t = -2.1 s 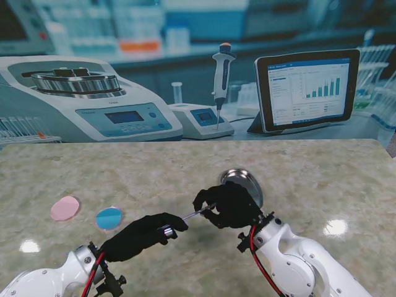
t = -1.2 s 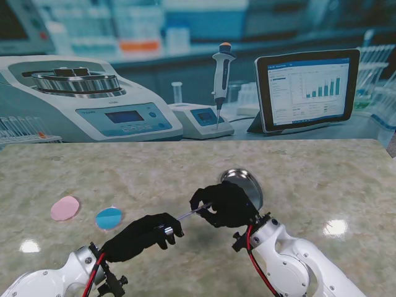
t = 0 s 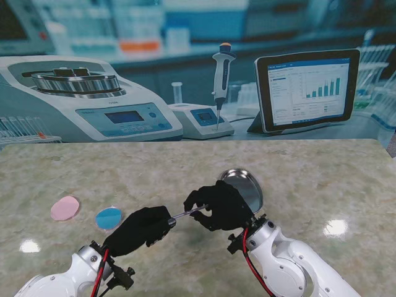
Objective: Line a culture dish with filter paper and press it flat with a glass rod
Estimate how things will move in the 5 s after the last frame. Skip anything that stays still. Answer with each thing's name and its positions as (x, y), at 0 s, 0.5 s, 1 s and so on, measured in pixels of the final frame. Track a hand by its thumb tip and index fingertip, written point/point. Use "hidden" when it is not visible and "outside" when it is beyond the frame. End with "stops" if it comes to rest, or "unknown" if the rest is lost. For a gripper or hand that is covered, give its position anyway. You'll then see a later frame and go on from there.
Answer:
glass rod: (180, 215) (179, 213) (172, 211) (163, 210) (147, 208) (119, 207) (89, 210) (87, 217) (88, 220) (88, 223) (90, 224)
left hand: (174, 222)/(168, 230) (171, 220)/(166, 227) (165, 217)/(159, 224) (159, 216)/(152, 222) (146, 214)/(140, 219) (122, 212)/(116, 217) (97, 214)/(91, 219) (94, 221)/(87, 225) (96, 224)/(90, 227) (96, 229)/(89, 231) (98, 230)/(92, 232)
right hand: (191, 213)/(186, 210) (191, 217)/(185, 201) (196, 218)/(190, 189) (199, 223)/(194, 193) (199, 230)/(196, 199) (201, 229)/(199, 199) (204, 226)/(203, 195) stops

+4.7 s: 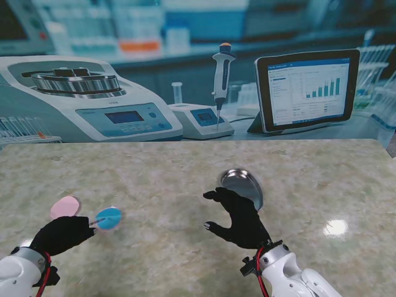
glass rod: (88, 225) (92, 224) (93, 221) (94, 222) (95, 225) (99, 221) (96, 221) (96, 226) (99, 224) (99, 220) (97, 224)
left hand: (96, 231)/(90, 233) (100, 230)/(94, 231) (102, 226)/(96, 229) (103, 228)/(97, 230) (105, 232)/(98, 233) (108, 228)/(101, 229) (106, 227)/(99, 228) (106, 234)/(99, 234) (108, 232)/(102, 232) (109, 229)/(102, 229) (107, 233)/(100, 232)

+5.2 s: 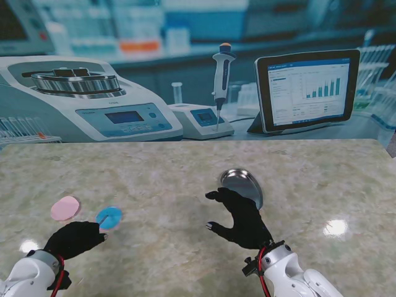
glass rod: (97, 227) (96, 231) (95, 231) (98, 231) (97, 237) (98, 230) (100, 231) (97, 235) (99, 229) (100, 227) (100, 225)
left hand: (107, 236)/(100, 235) (105, 242)/(98, 240) (104, 241)/(98, 239) (109, 238)/(101, 238) (106, 246)/(99, 244) (109, 238)/(102, 237) (111, 240)/(103, 238) (106, 244)/(99, 243) (110, 239)/(103, 237) (111, 237)/(104, 235) (110, 234)/(103, 233)

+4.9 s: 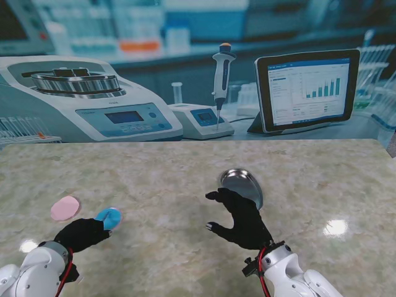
glass rod: (100, 223) (96, 233) (102, 226) (103, 220) (104, 212) (126, 206) (150, 210) (161, 214) (166, 216) (168, 219) (170, 221)
left hand: (111, 233)/(104, 231) (106, 244)/(98, 241) (113, 235)/(105, 233) (113, 228)/(106, 227) (114, 222)/(107, 221) (136, 214)/(129, 214) (157, 217)/(150, 219) (166, 222)/(159, 224) (170, 224)/(163, 226) (173, 226)/(166, 228) (176, 227)/(169, 230)
right hand: (206, 225)/(205, 196) (206, 225)/(205, 196) (206, 225)/(205, 196) (206, 225)/(206, 195) (208, 224)/(207, 194) (207, 220)/(205, 190) (200, 218)/(194, 188) (189, 218)/(182, 189) (181, 220)/(175, 197) (175, 223)/(173, 208) (174, 223)/(177, 213)

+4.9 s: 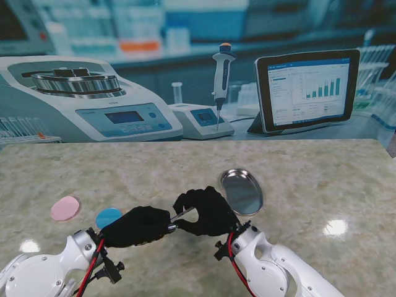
glass rod: (170, 221) (170, 222) (170, 222) (170, 222) (170, 220) (171, 219) (176, 218) (194, 212) (219, 204) (239, 196) (254, 198)
left hand: (176, 227)/(168, 230) (177, 228)/(170, 230) (177, 227)/(170, 230) (177, 226)/(170, 230) (176, 224)/(170, 228) (174, 224)/(176, 222) (165, 217)/(178, 201) (154, 213)/(164, 189) (148, 217)/(157, 192) (151, 226)/(159, 200) (154, 229)/(162, 203)
right hand: (174, 223)/(177, 212) (175, 225)/(178, 218) (176, 224)/(180, 217) (176, 222)/(180, 217) (177, 221)/(180, 214) (177, 220)/(180, 212) (181, 219)/(186, 211) (199, 213)/(205, 206) (223, 206)/(231, 199) (242, 198)/(250, 192) (257, 200)/(263, 194)

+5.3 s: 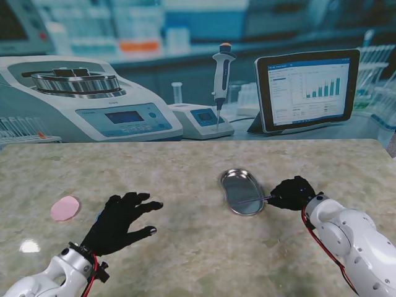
left hand: (156, 231)/(163, 205) (158, 233)/(165, 209) (157, 232)/(164, 208) (156, 232)/(163, 208) (156, 231)/(162, 207) (155, 231)/(161, 207) (158, 231)/(163, 206) (163, 231)/(166, 202) (165, 230)/(165, 199) (166, 230)/(162, 198) (165, 230)/(161, 197)
right hand: (266, 200)/(271, 195) (265, 200)/(270, 194) (265, 200)/(269, 195) (266, 201)/(267, 195) (266, 203)/(265, 192) (265, 203)/(264, 187) (255, 199)/(253, 175) (223, 204)/(223, 176) (198, 219)/(198, 186) (193, 228)/(193, 192) (194, 231)/(194, 195)

